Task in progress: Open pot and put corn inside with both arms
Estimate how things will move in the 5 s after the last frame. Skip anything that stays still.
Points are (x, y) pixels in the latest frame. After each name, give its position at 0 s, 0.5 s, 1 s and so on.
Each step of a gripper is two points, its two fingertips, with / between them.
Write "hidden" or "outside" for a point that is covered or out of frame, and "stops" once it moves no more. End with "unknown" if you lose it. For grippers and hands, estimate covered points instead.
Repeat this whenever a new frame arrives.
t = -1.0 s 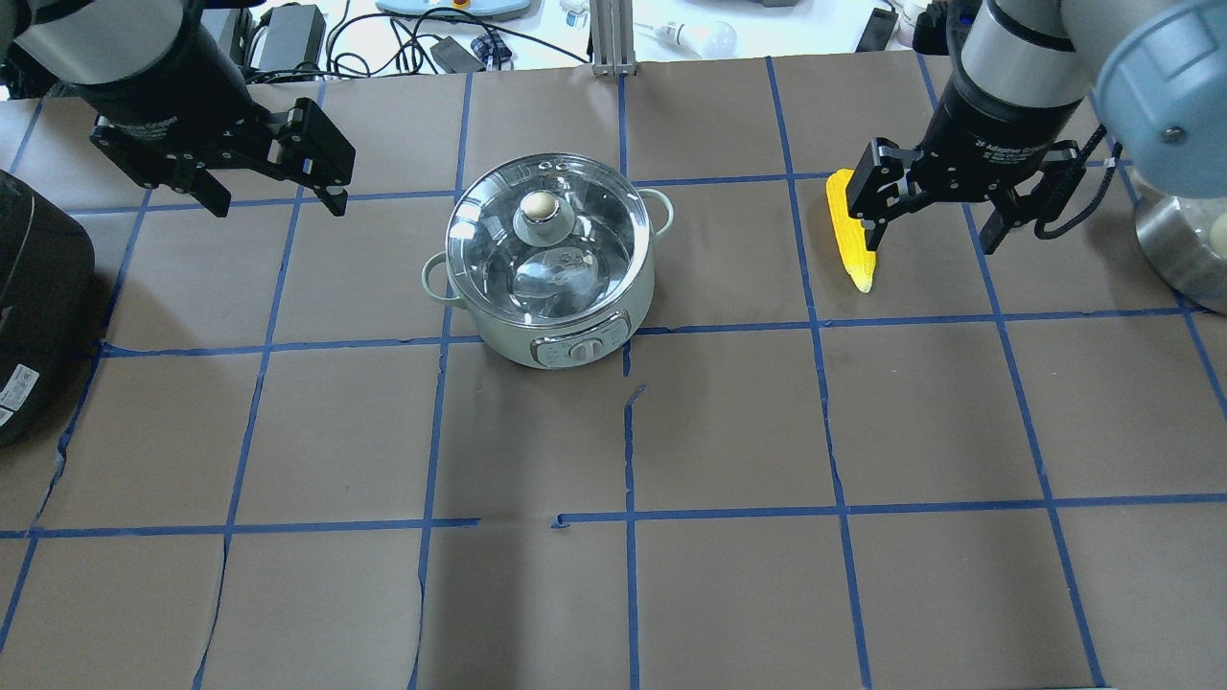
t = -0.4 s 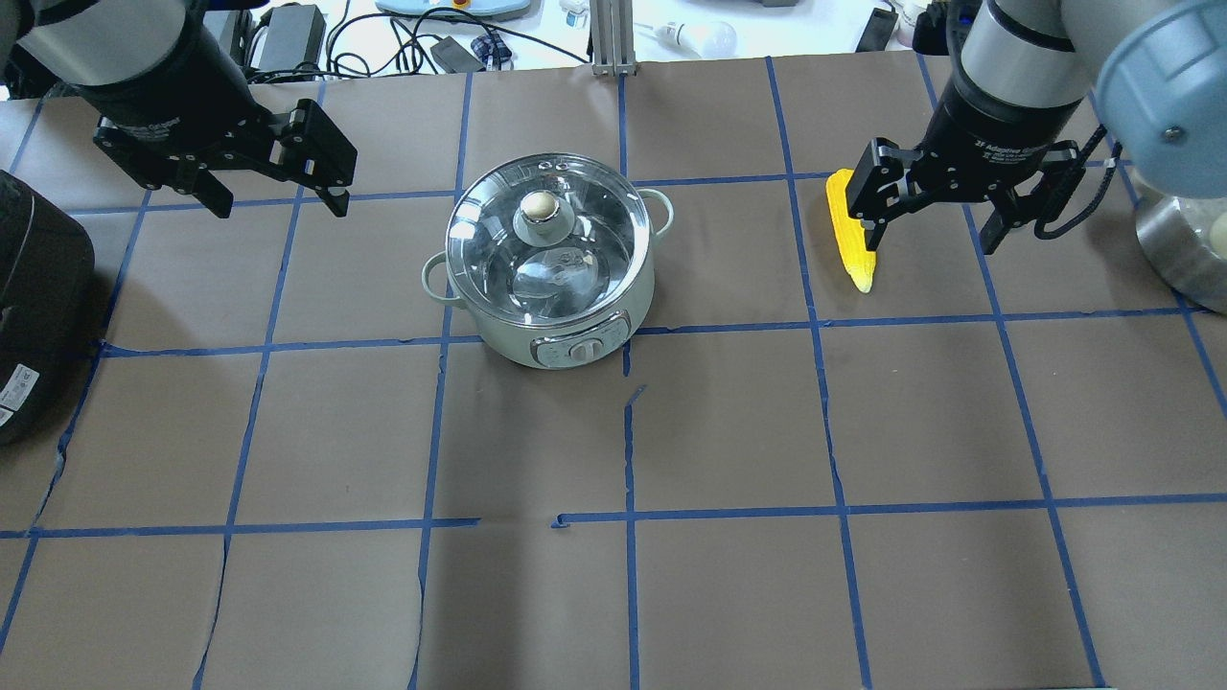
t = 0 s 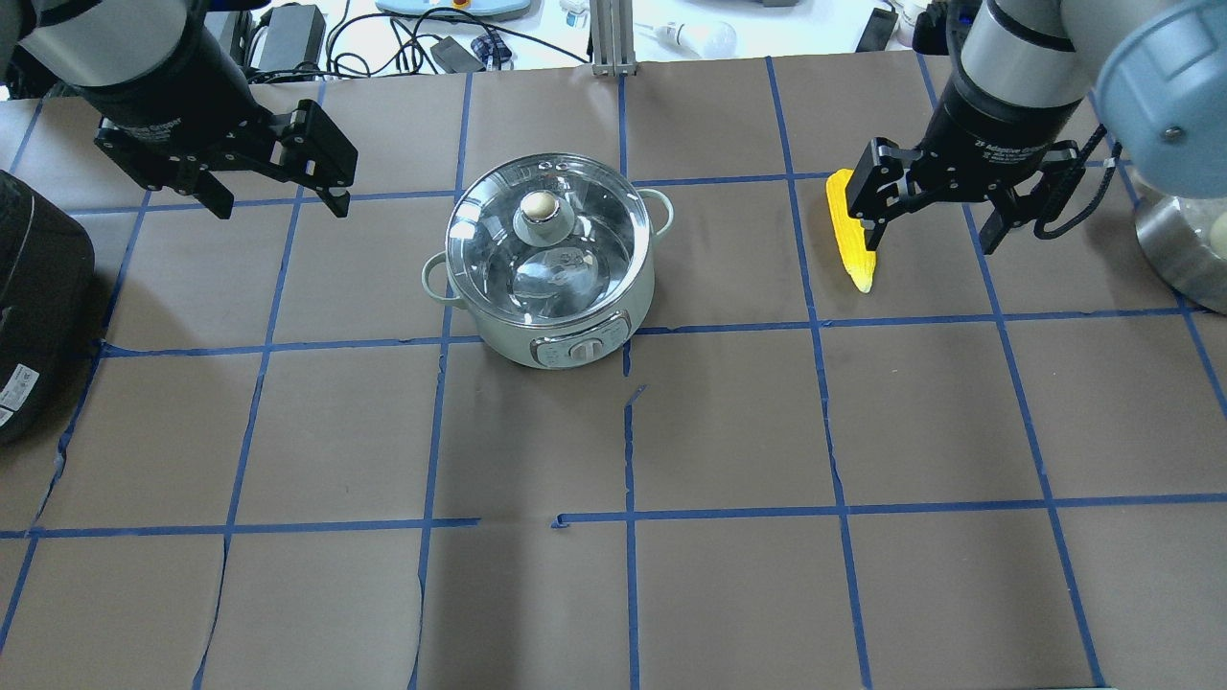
glass pot lid: (546, 238) (546, 238) (546, 238) (546, 238) (546, 238) (546, 238) (546, 238) (546, 237) (540, 218) (534, 199) (420, 177)
robot's left gripper: (233, 212)/(340, 209) (235, 214)/(343, 210) (234, 210)/(342, 207) (240, 201)/(346, 195) (346, 162)/(438, 153) (457, 181)/(540, 167) (488, 205)/(564, 192) (498, 215)/(570, 203) (517, 217)/(558, 211) (513, 184)/(553, 177) (392, 150)/(435, 145)
robot's right gripper: (872, 242)/(978, 245) (871, 242)/(977, 245) (867, 241)/(972, 245) (866, 241)/(970, 245) (869, 237)/(973, 241) (863, 213)/(961, 217) (859, 190)/(942, 193) (850, 196)/(922, 197) (836, 209)/(902, 211) (826, 224)/(890, 227) (827, 225)/(884, 227)

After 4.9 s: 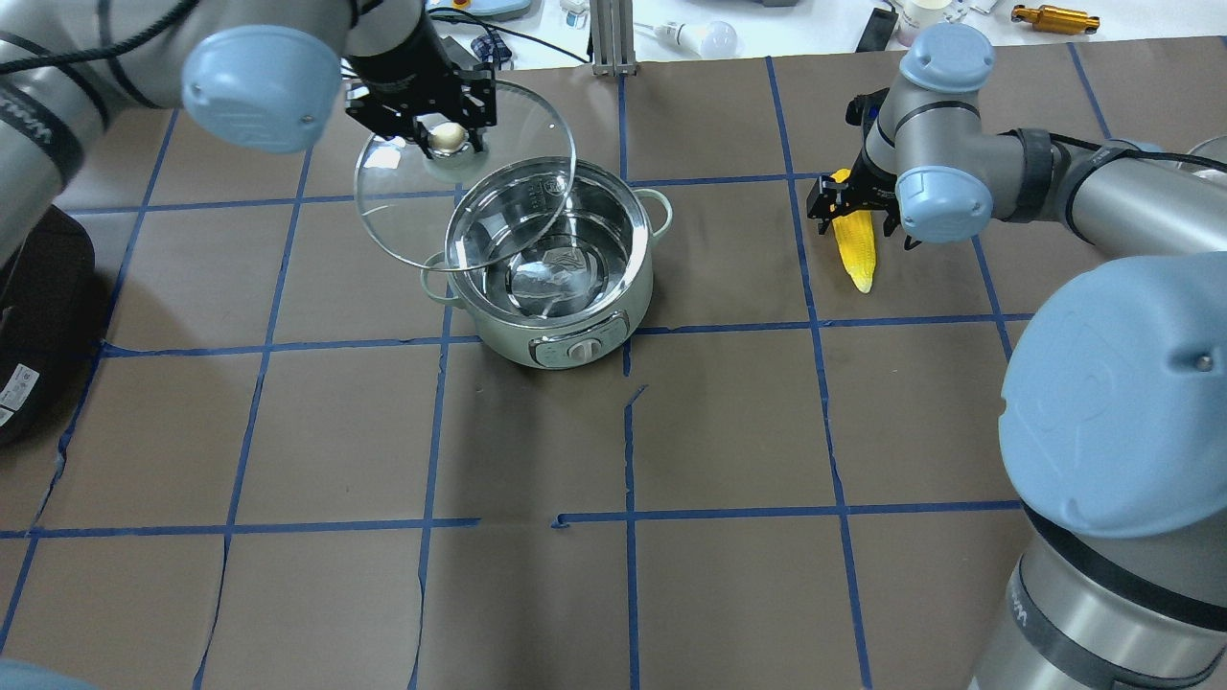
glass pot lid: (466, 174) (303, 194) (226, 262) (231, 296) (235, 319) (240, 325) (244, 331) stops
yellow corn cob: (851, 230) (853, 221) (837, 169) (699, 177) (604, 193) (578, 220) (553, 248) (550, 259) stops
robot's left gripper: (439, 152)/(481, 145) (258, 164)/(300, 160) (195, 238)/(232, 235) (200, 292)/(236, 289) (213, 305)/(247, 302) (216, 310)/(250, 306) (218, 314)/(252, 310) (218, 314)/(257, 310) (210, 276)/(278, 266) (248, 194)/(332, 179) (302, 188)/(397, 178)
robot's right gripper: (826, 226)/(886, 228) (842, 219)/(872, 221) (820, 156)/(853, 159) (662, 143)/(690, 147) (546, 204)/(573, 208) (536, 235)/(561, 239) (537, 243)/(563, 247) (526, 214)/(597, 225) (661, 148)/(745, 159) (842, 158)/(938, 162) (882, 180)/(986, 185)

